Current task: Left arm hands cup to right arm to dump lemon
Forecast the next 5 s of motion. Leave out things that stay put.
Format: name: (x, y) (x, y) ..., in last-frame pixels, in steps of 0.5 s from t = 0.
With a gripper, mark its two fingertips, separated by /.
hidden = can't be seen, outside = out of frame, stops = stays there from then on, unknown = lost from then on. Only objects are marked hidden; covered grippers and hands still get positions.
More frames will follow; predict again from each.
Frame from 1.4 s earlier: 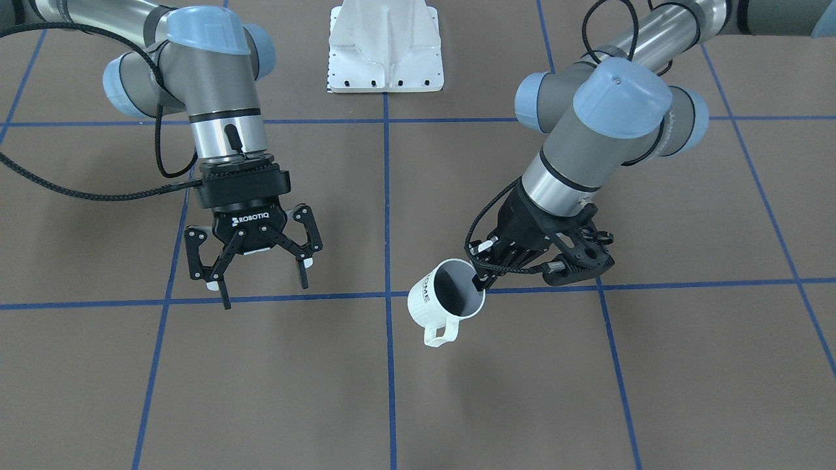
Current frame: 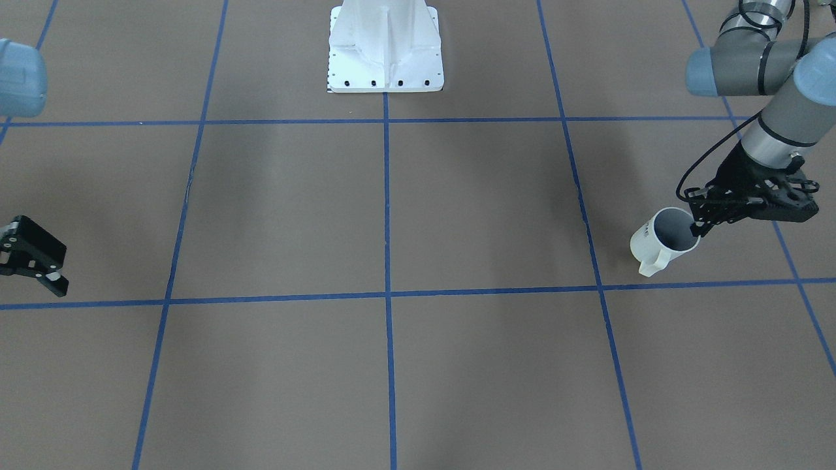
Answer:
white mug: (664, 239) (687, 233) (695, 232) (701, 231) stops
robot's left gripper: (694, 234)/(692, 234) (723, 226)/(722, 226) (729, 225)/(725, 225) (754, 227)/(721, 223) outside/(799, 208) outside outside outside stops
robot's right gripper: (67, 291)/outside outside outside outside outside outside outside outside outside outside outside

